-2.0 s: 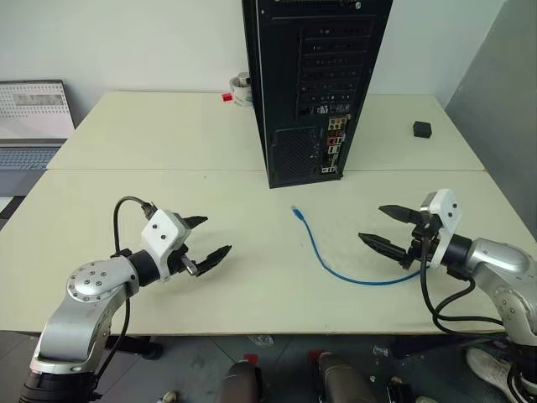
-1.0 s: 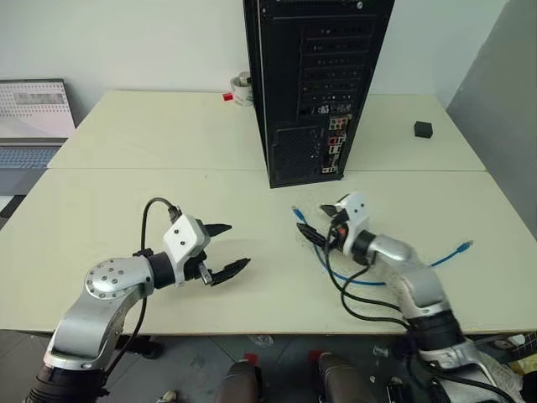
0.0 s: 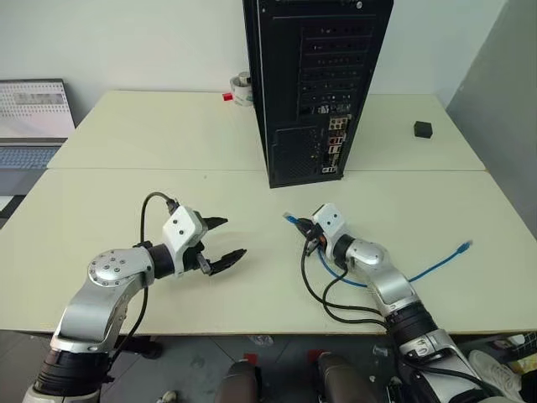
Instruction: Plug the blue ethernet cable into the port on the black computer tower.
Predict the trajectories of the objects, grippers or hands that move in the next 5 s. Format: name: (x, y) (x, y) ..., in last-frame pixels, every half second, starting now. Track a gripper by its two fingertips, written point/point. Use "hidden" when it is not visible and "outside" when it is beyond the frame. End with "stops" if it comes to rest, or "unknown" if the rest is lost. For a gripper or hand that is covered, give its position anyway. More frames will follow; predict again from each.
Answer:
blue ethernet cable: (373, 265) (369, 273) (368, 276) (367, 278) (368, 281) (369, 284) (372, 274) stops
left gripper: (228, 220)/(247, 250) (248, 227)/(257, 261) (261, 244)/(263, 275) (262, 254)/(264, 266) (267, 251)/(267, 260) (275, 241)/(271, 251) (272, 227)/(268, 238) stops
right gripper: (300, 218)/(295, 223) (281, 238)/(280, 245) (275, 248)/(275, 254) (274, 253)/(275, 260) (279, 246)/(278, 260) (289, 233)/(283, 255) (279, 233)/(268, 250) (274, 231)/(274, 239) (278, 228)/(275, 238) (283, 233)/(277, 244) (278, 235)/(275, 240)

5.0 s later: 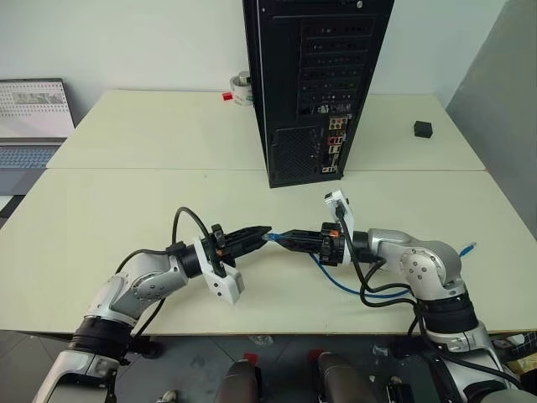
blue ethernet cable: (371, 271) (370, 270) (378, 254) (399, 240) (400, 235) (397, 235) (396, 235) (394, 233) (393, 232) (388, 230) (380, 228)
left gripper: (272, 228)/(268, 239) (271, 223)/(270, 239) (252, 185)/(268, 210) (267, 162)/(291, 180) (268, 157)/(292, 174) (266, 158)/(289, 176) stops
right gripper: (278, 235)/(275, 240) (278, 234)/(275, 239) (313, 185)/(310, 191) (338, 154)/(334, 158) (339, 147)/(335, 151) (335, 145)/(331, 149) (336, 145)/(332, 149) (333, 143)/(330, 148) (331, 142)/(328, 146) (327, 139)/(323, 143) (321, 136)/(316, 140)

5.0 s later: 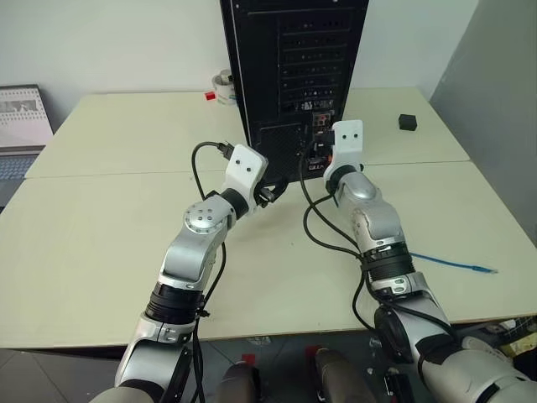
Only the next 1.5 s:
left gripper: (263, 160)/(287, 177) (263, 159)/(287, 176) (257, 157)/(281, 175) (254, 154)/(274, 174)
right gripper: (321, 136)/(316, 140) (317, 134)/(313, 139) (323, 140)/(308, 150) (344, 141)/(319, 159)

